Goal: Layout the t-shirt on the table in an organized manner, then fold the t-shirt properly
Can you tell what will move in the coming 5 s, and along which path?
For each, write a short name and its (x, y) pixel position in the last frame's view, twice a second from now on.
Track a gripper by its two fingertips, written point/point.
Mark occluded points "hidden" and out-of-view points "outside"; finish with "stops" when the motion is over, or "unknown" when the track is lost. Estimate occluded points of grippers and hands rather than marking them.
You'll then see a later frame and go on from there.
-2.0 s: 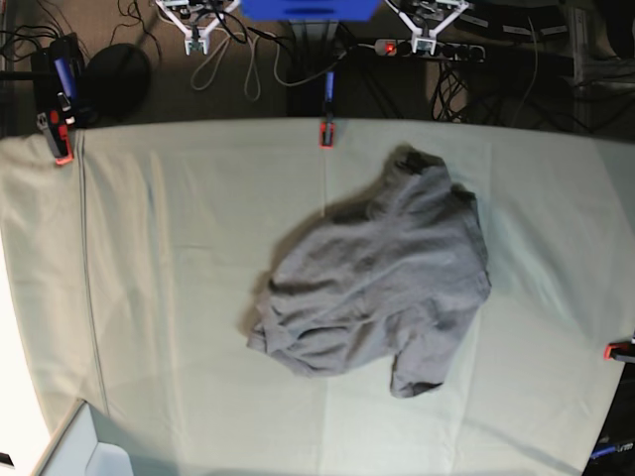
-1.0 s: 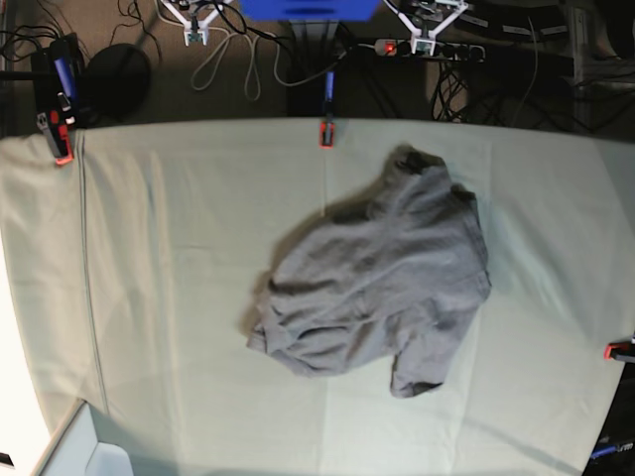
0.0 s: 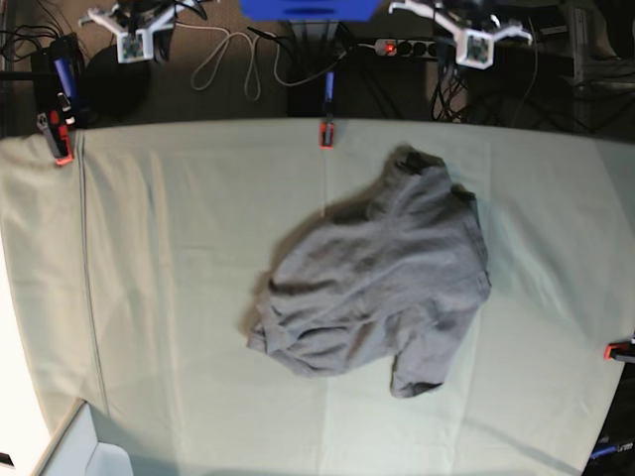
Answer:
grey t-shirt: (384, 280) (384, 280) (384, 280) (383, 283) (382, 286) (373, 283) (322, 259) (320, 252) stops
robot's left gripper: (443, 75)/(443, 75) (500, 183)/(452, 182) (511, 230)/(473, 240) (480, 222)/(458, 228) (473, 236)/(472, 236) (256, 237)/(256, 237) (142, 161)/(140, 157) (260, 232)/(220, 199) (441, 259)/(398, 261) (474, 242)/(438, 256) (450, 241)/(419, 252)
robot's right gripper: (167, 54)/(165, 54) (164, 89)/(162, 89) (143, 90)/(140, 90) (149, 91)/(147, 91) (149, 90)/(147, 90) (129, 87)/(127, 87) (113, 79)/(111, 79) (113, 99)/(111, 99) (112, 119)/(111, 119) (123, 120)/(121, 120) (123, 121)/(121, 120)

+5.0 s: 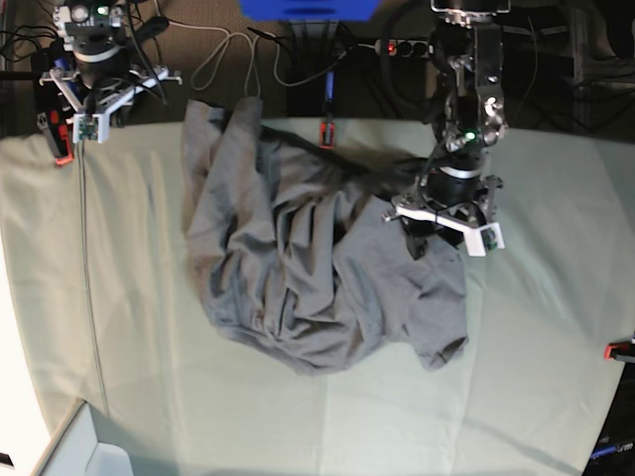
grey t-shirt: (316, 249) (316, 249) (316, 249) (316, 249) (316, 249) (316, 249) (323, 258) (321, 276) (311, 284) (306, 285) (306, 285)
robot's left gripper: (450, 241)/(419, 252) (438, 246)/(436, 247) (454, 243)/(433, 251) (474, 236)/(453, 244) (470, 242)/(451, 252) (459, 248)/(458, 248) (463, 322)/(462, 323) outside outside outside (499, 327)/(469, 335)
robot's right gripper: (123, 121)/(121, 120) (123, 121)/(121, 120) (122, 125)/(120, 125) (122, 125)/(120, 125) (122, 126)/(120, 126) (119, 127)/(117, 127) (119, 127)/(117, 127) (117, 126)/(115, 126) (120, 121)/(118, 121) (118, 124)/(116, 124) (131, 167)/(129, 167)

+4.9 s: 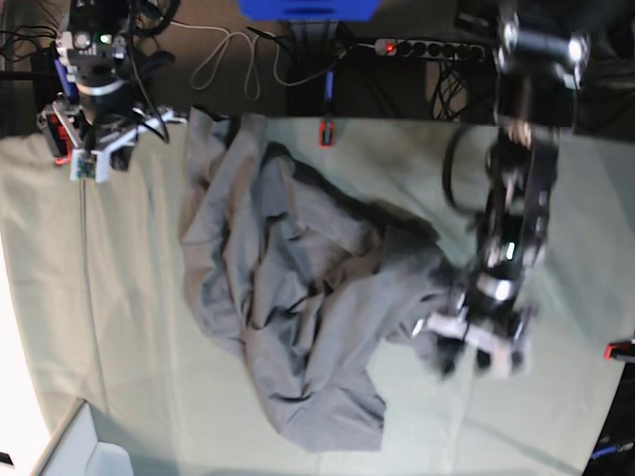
grey t-shirt: (306, 285) (306, 285) (306, 285) (305, 286) (311, 294) (319, 307) (317, 314) stops
robot's left gripper: (476, 379)/(444, 383) (497, 247)/(469, 258) (464, 257)/(436, 266) (434, 274)/(433, 274) (459, 368)/(457, 368) outside outside (477, 441)/(447, 450) (551, 311)/(526, 324) (589, 233)/(568, 248) (588, 231)/(566, 247)
robot's right gripper: (126, 163)/(124, 163) (132, 162)/(130, 162) (131, 145)/(130, 145) (131, 147)/(129, 147) (132, 159)/(130, 159) (133, 147)/(131, 147) (141, 137)/(139, 137) (168, 169)/(164, 169) (242, 214)/(221, 212) (252, 201)/(229, 200) (241, 193)/(239, 193)

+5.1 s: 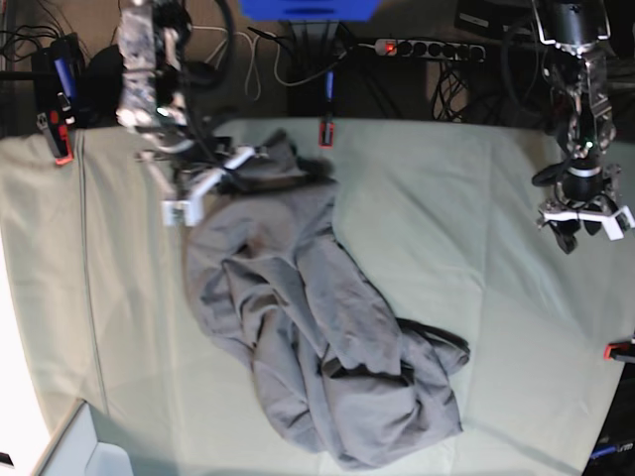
grey t-shirt: (316, 316) (316, 316) (316, 316) (316, 316) (315, 315) (269, 304) (259, 300) stops
robot's left gripper: (588, 232)/(567, 248) (577, 242)/(555, 258) (579, 235)/(557, 251) (578, 223)/(557, 239) (578, 223)/(556, 239) (574, 238)/(552, 255) (483, 242)/(456, 254) (404, 264)/(376, 272) (388, 280)/(386, 280) (449, 436)/(447, 437) (439, 412)/(414, 427)
robot's right gripper: (226, 189)/(224, 189) (111, 226)/(109, 226) (214, 184)/(188, 186) (242, 197)/(208, 199) (222, 190)/(220, 191) (57, 217)/(55, 217) (49, 220)/(48, 220) (68, 203)/(67, 203) (67, 191)/(66, 191) (63, 194)/(62, 194) (59, 182)/(57, 182)

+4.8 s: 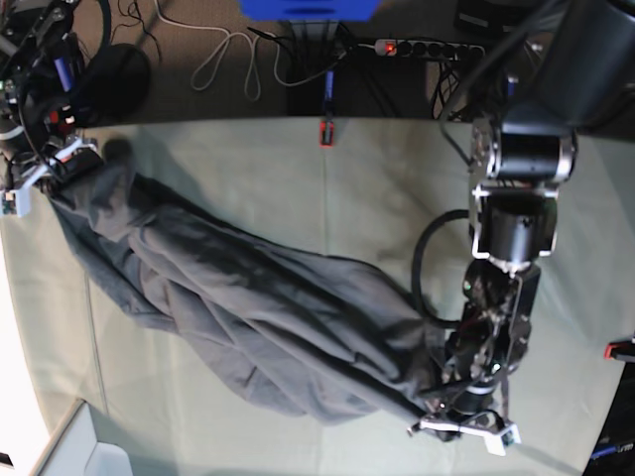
grey t-shirt: (254, 297) (256, 297) (266, 295) (278, 293) (342, 266) (342, 266) (342, 266) (342, 266) (345, 264) (345, 264) (339, 268)
robot's left gripper: (452, 432)/(446, 436) (450, 365)/(424, 380) (411, 303)/(387, 316) (448, 287)/(448, 288) (559, 213)/(558, 214) (545, 197)/(529, 225) (568, 168)/(551, 204) (551, 189)/(537, 226) (549, 203)/(549, 204) (560, 204)/(559, 205) (566, 215)/(565, 216)
robot's right gripper: (57, 187)/(56, 187) (65, 182)/(63, 182) (65, 184)/(64, 184) (57, 197)/(56, 197) (110, 172)/(108, 172) (131, 163)/(130, 163) (130, 165)/(129, 166) (171, 146)/(170, 146) (208, 163)/(197, 166) (237, 159)/(210, 166) (182, 188)/(180, 188)

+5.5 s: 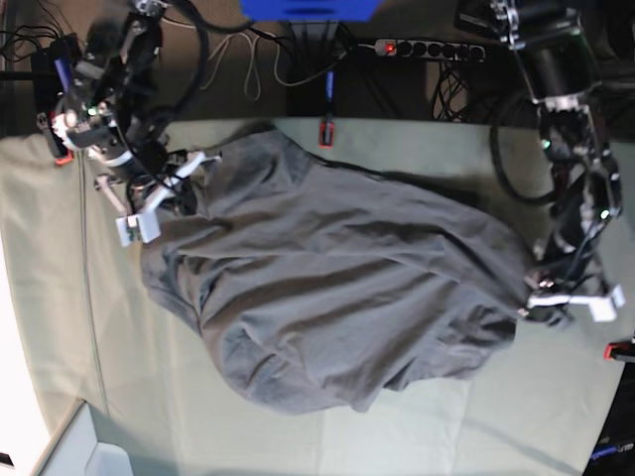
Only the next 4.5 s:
grey t-shirt: (330, 274) (321, 273) (321, 273) (321, 273) (314, 284) (309, 288) (309, 288) (310, 286) (320, 279) (329, 272)
robot's left gripper: (542, 312)/(541, 314) (501, 323)/(477, 338) (537, 282)/(510, 304) (547, 269)/(520, 291) (552, 256)/(523, 276) (523, 251)/(494, 271) (478, 244)/(447, 260) (462, 262)/(437, 277) (451, 309)/(450, 309) (511, 185)/(511, 185)
robot's right gripper: (191, 210)/(189, 210) (223, 172)/(198, 177) (237, 162)/(213, 166) (244, 170)/(242, 170) (136, 182)/(135, 182) (85, 207)/(84, 206) (88, 195)/(87, 195) (88, 195)/(86, 195) (84, 208)/(82, 208) (106, 224)/(105, 224)

